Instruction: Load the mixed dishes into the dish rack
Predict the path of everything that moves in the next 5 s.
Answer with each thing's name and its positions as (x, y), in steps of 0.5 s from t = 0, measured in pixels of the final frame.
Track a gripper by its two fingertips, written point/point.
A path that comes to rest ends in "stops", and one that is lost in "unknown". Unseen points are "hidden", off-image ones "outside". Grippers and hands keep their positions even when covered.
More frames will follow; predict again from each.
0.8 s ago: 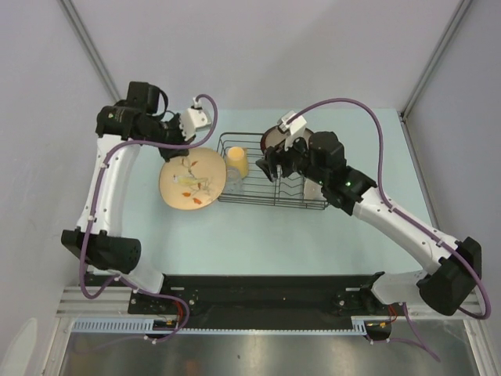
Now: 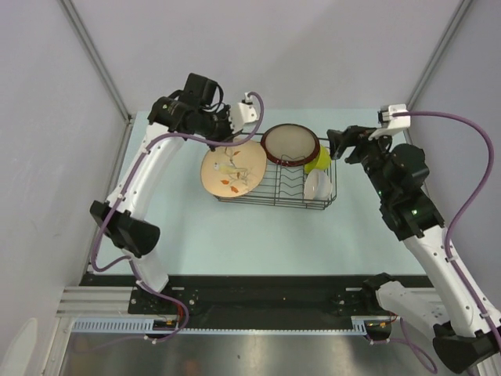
cream plate with bird pattern: (233, 168) (259, 158) (274, 153) (279, 152) (284, 153) (288, 155) (288, 162) (288, 164) stops
robot's left gripper: (232, 142)/(232, 142) (263, 133)/(263, 133) (274, 126)/(274, 126) (285, 129)/(285, 129) (292, 133)/(292, 133) (296, 135)/(296, 135) (298, 143)/(298, 143) (301, 146)/(301, 146) (298, 150)/(297, 151) (301, 125)/(297, 152) (284, 115)/(284, 144)
robot's right gripper: (329, 130)/(355, 127) (331, 145)/(355, 144) (346, 145)/(371, 146) (345, 148)/(368, 150) (345, 150)/(367, 152) (346, 151)/(368, 152) (346, 152)/(368, 154) (347, 153)/(369, 155) (347, 154)/(369, 155) (346, 154)/(368, 156) (340, 160)/(366, 162)

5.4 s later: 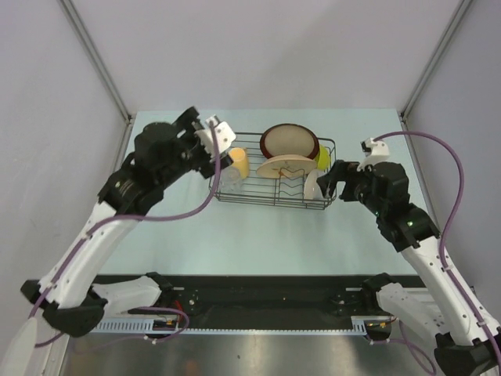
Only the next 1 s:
robot's left gripper: (203, 121)/(225, 150) (205, 164)/(227, 187) (205, 162)/(228, 183)
robot's right gripper: (319, 179)/(346, 178) (309, 193)/(336, 190) (310, 192)/(340, 188)

